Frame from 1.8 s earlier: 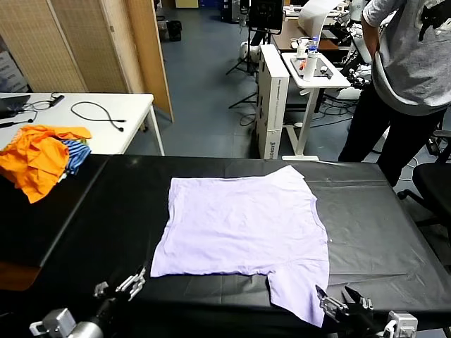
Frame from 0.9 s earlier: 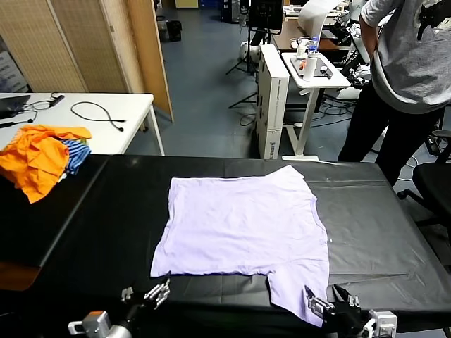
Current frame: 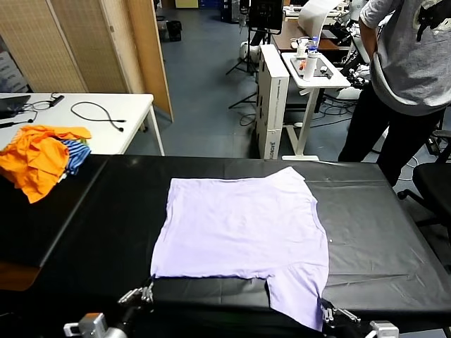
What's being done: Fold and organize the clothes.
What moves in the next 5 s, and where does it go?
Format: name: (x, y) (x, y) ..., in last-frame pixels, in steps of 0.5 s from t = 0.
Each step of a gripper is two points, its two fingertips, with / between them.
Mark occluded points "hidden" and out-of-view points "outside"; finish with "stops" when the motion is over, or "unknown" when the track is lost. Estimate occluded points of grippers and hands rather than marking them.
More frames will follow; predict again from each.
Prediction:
lavender T-shirt: (247, 234) (238, 246) (237, 234) (236, 222) (235, 219) (234, 219) (234, 219) (234, 219) (232, 221) (226, 229) (221, 240)
robot's left gripper: (153, 277)/(155, 276) (138, 274)/(141, 273) (144, 245)/(147, 245) (151, 228)/(154, 228) (152, 222)/(155, 222) (144, 224)/(158, 224) (133, 241)/(160, 240) (133, 246)/(160, 245) (147, 242)/(152, 241) (132, 256)/(134, 256) (124, 278)/(129, 278)
robot's right gripper: (319, 308)/(316, 308) (314, 273)/(311, 273) (311, 233)/(309, 233) (301, 214)/(298, 214) (298, 215)/(296, 215) (321, 224)/(294, 227) (329, 245)/(301, 249) (318, 250)/(307, 252) (314, 254)/(311, 255) (307, 269)/(305, 270) (318, 275)/(296, 282)

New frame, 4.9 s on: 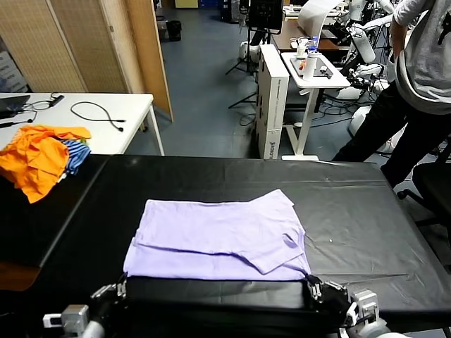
robot's left gripper: (127, 275)/(130, 275) (103, 270)/(135, 266) (124, 218)/(150, 216) (131, 204)/(154, 202) (134, 204)/(157, 202) (134, 202)/(157, 199) (143, 201)/(156, 200) (149, 199)/(152, 198) (144, 196)/(146, 196) (141, 210)/(143, 210) (137, 231)/(139, 231)
robot's right gripper: (314, 276)/(300, 281) (325, 237)/(296, 244) (313, 197)/(288, 202) (298, 191)/(275, 196) (291, 185)/(269, 190) (288, 186)/(269, 190) (284, 188)/(275, 190) (281, 181)/(279, 181) (287, 186)/(285, 186) (296, 215)/(293, 216) (294, 238)/(292, 239)

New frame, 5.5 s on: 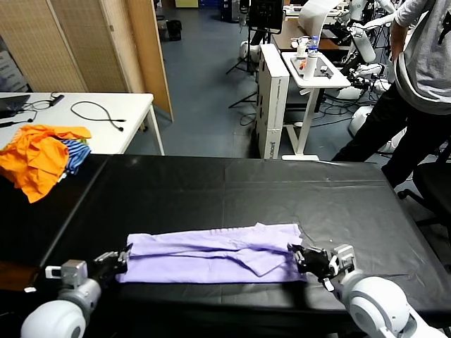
lavender T-shirt: (215, 256) (215, 256) (215, 256) (216, 255) (221, 251) (226, 243) (226, 243) (226, 243) (223, 243) (192, 239) (160, 234)
robot's left gripper: (131, 244)/(134, 244) (105, 230)/(133, 228) (120, 232)/(146, 230) (124, 237)/(149, 235) (143, 232)/(146, 232) (152, 214)/(154, 214) (130, 225)/(155, 223) (135, 233)/(159, 228) (151, 234)/(160, 231) (118, 227)/(122, 227) (96, 211)/(101, 211)
robot's right gripper: (292, 239)/(280, 244) (314, 215)/(287, 217) (310, 222)/(284, 220) (300, 225)/(287, 224) (303, 217)/(301, 216) (300, 219)/(293, 219) (315, 214)/(289, 216) (316, 210)/(289, 211) (320, 206)/(292, 209) (315, 219)/(287, 222) (314, 233)/(285, 235)

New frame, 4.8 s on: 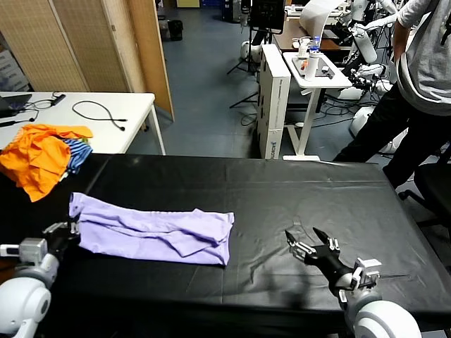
lavender T-shirt: (154, 234) (169, 234) (185, 234) (186, 236) (187, 237) (187, 237) (188, 237) (192, 235) (196, 233) stops
robot's left gripper: (78, 213)/(83, 213) (147, 212)/(151, 212) (187, 219)/(190, 218) (200, 228)/(203, 228) (193, 230)/(216, 229) (141, 211)/(168, 208) (137, 220)/(164, 217) (137, 224)/(164, 220) (139, 228)/(166, 224) stops
robot's right gripper: (312, 229)/(284, 232) (313, 234)/(285, 236) (313, 235)/(285, 237) (308, 230)/(280, 233) (285, 223)/(259, 229) (239, 214)/(216, 223) (229, 215)/(206, 222) (226, 211)/(224, 211) (244, 204)/(224, 211) (247, 228)/(225, 248) (235, 238)/(214, 260)

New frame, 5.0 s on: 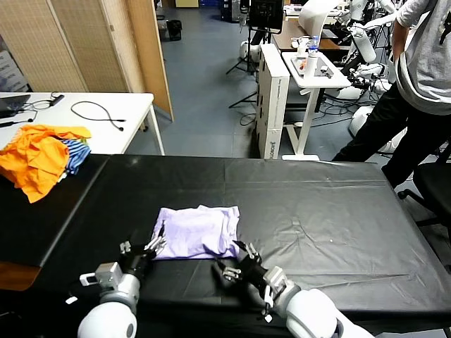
lavender T-shirt: (197, 232) (199, 234) (205, 238) (205, 238) (205, 238) (205, 238) (198, 236) (165, 231) (135, 224) (161, 222) (225, 223)
robot's left gripper: (140, 231)/(167, 227) (139, 233)/(166, 228) (140, 233)/(167, 229) (143, 236)/(169, 229) (153, 241)/(177, 234) (156, 245)/(180, 237) (167, 239)/(171, 237) (127, 223)/(130, 222) (73, 193)/(78, 193) (159, 217)/(162, 217) (245, 224)/(248, 224)
robot's right gripper: (235, 238)/(214, 260) (233, 249)/(231, 251) (246, 242)/(230, 251) (276, 222)/(251, 229) (294, 207)/(268, 211) (294, 206)/(268, 211) (295, 207)/(269, 212) (299, 211)/(273, 215) (299, 215)/(273, 218) (298, 218)/(272, 222) (293, 224)/(267, 228)

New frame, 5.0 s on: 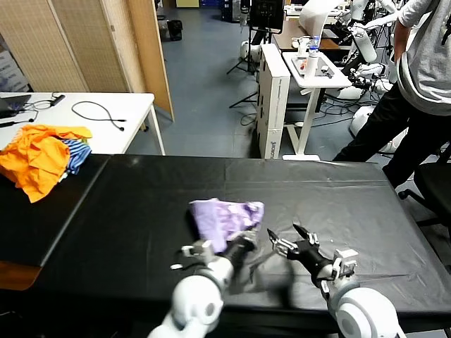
lavender T-shirt: (225, 223) (252, 232) (252, 232) (252, 232) (249, 229) (270, 224) (292, 218) (309, 214) stops
robot's left gripper: (245, 224)/(248, 224) (286, 231)/(295, 233) (243, 193)/(268, 200) (168, 184)/(194, 189) (151, 192)/(178, 196) (144, 202)/(171, 204) (151, 209)/(178, 211) (158, 209)/(184, 211) (155, 208)/(182, 210) (155, 210)/(182, 212) (156, 213)/(183, 216)
robot's right gripper: (293, 224)/(267, 228) (313, 229)/(286, 231) (315, 233)/(288, 233) (298, 242)/(275, 240) (280, 232)/(274, 231) (321, 209)/(318, 209) (343, 215)/(339, 215) (372, 193)/(339, 204) (304, 212)/(293, 238) (300, 208)/(296, 232) (293, 209)/(292, 233)

